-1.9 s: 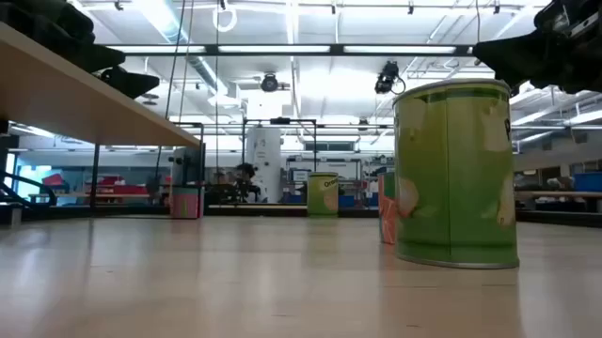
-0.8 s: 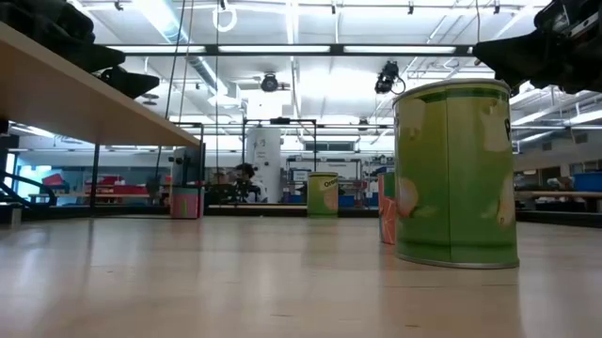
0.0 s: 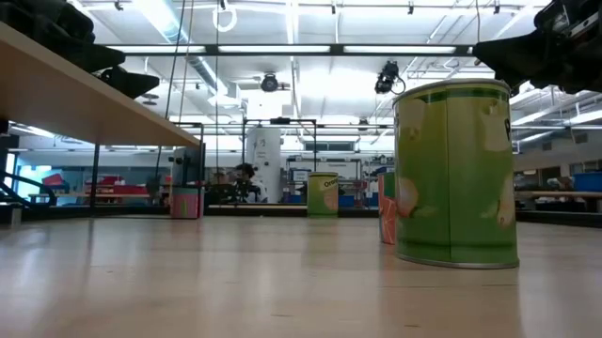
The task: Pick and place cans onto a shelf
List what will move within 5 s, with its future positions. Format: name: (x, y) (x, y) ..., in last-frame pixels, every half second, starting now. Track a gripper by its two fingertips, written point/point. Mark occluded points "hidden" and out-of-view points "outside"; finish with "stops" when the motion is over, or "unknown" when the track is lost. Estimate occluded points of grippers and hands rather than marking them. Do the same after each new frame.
robot's left gripper: (157, 83)/(123, 60) (157, 83)/(123, 60) (157, 83)/(123, 60) (158, 64)/(127, 15) outside outside outside outside stops

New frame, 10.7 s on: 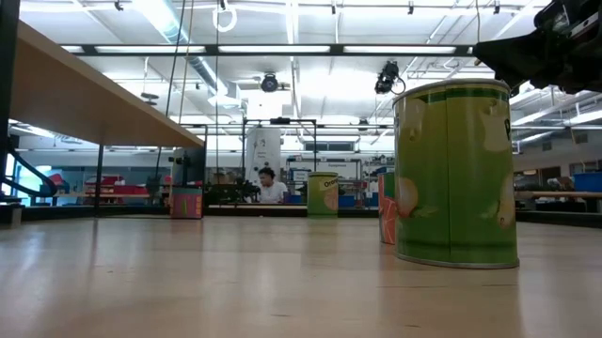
green orange can: hidden hidden hidden hidden hidden hidden hidden hidden hidden (224, 8) (170, 39)
robot's left gripper: outside outside outside outside outside outside outside outside outside outside (135, 20)/outside
robot's right gripper: (474, 51)/(473, 52) (474, 51)/(473, 52) (474, 51)/(473, 52) (474, 51)/(473, 52) (474, 50)/(473, 52) (474, 50)/(473, 52) (474, 50)/(473, 52) (474, 51)/(473, 52) (481, 20)/(479, 22) outside outside

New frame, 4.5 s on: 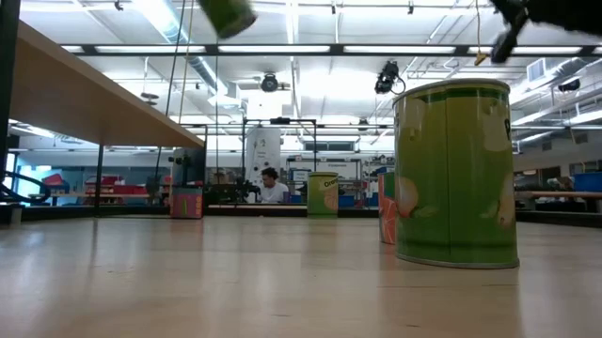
green orange can: (224, 8) (170, 39) (131, 72) (148, 91) (150, 96) (156, 97) stops
green orange can: (323, 194) (323, 194) (323, 194) (323, 194) (323, 194) (323, 194) (323, 194) (323, 194) (323, 194) (316, 194) (296, 193)
robot's left gripper: outside (135, 20)/outside (97, 63)/(131, 52) (131, 81)/(165, 72) (132, 89)/(170, 81) (146, 63)/(182, 50) outside outside outside outside outside
robot's right gripper: outside outside outside outside outside outside (324, 65)/(338, 79) (316, 146)/(335, 152) (317, 149)/(332, 157) (310, 163)/(320, 171) (290, 154)/(294, 166)

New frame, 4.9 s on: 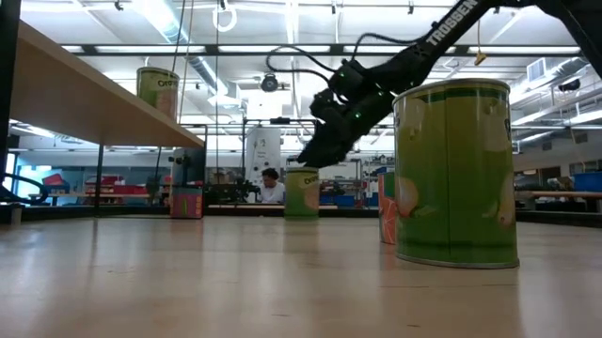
green orange can: (302, 193) (275, 191) (275, 191) (275, 191) (275, 191) (275, 191) (275, 188) (269, 168) (264, 149) (249, 131) (219, 114)
robot's left gripper: outside outside (255, 23)/outside (282, 115)/(281, 102) (285, 131)/(284, 119) (280, 154)/(281, 145) (279, 162)/(282, 158) (281, 172)/(285, 170) (274, 181)/(275, 182) (248, 87)/(246, 74) (223, 65)/(220, 51)
robot's right gripper: (296, 157)/(301, 167) (277, 94)/(283, 112) outside/(361, 13) outside/(382, 4) (364, 8)/(374, 33) (364, 12)/(374, 36) (363, 11)/(374, 37) (364, 13)/(375, 38) (364, 13)/(375, 38) (364, 19)/(376, 41) (364, 19)/(377, 42)

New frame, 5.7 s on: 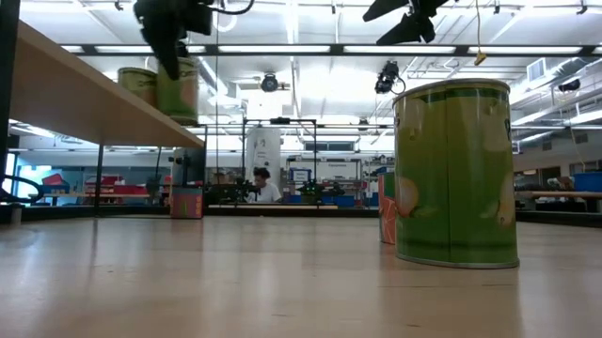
green orange can: (137, 97) (116, 96) stops
green orange can: (178, 91) (156, 91) (167, 97) stops
robot's left gripper: (181, 89)/(175, 79) (162, 88)/(155, 81) (173, 95)/(168, 86) (173, 100)/(167, 88) (170, 101)/(165, 91) (164, 101)/(158, 92) (163, 85)/(157, 74) (186, 34)/(182, 10) outside outside outside
robot's right gripper: (364, 19)/(378, 43) (365, 20)/(378, 44) (366, 20)/(379, 46) (366, 18)/(377, 45) (366, 18)/(377, 45) (366, 18)/(377, 45) (365, 18)/(377, 45) (365, 18)/(377, 44) (381, 5)/(389, 44) outside/(439, 39) outside/(480, 38)

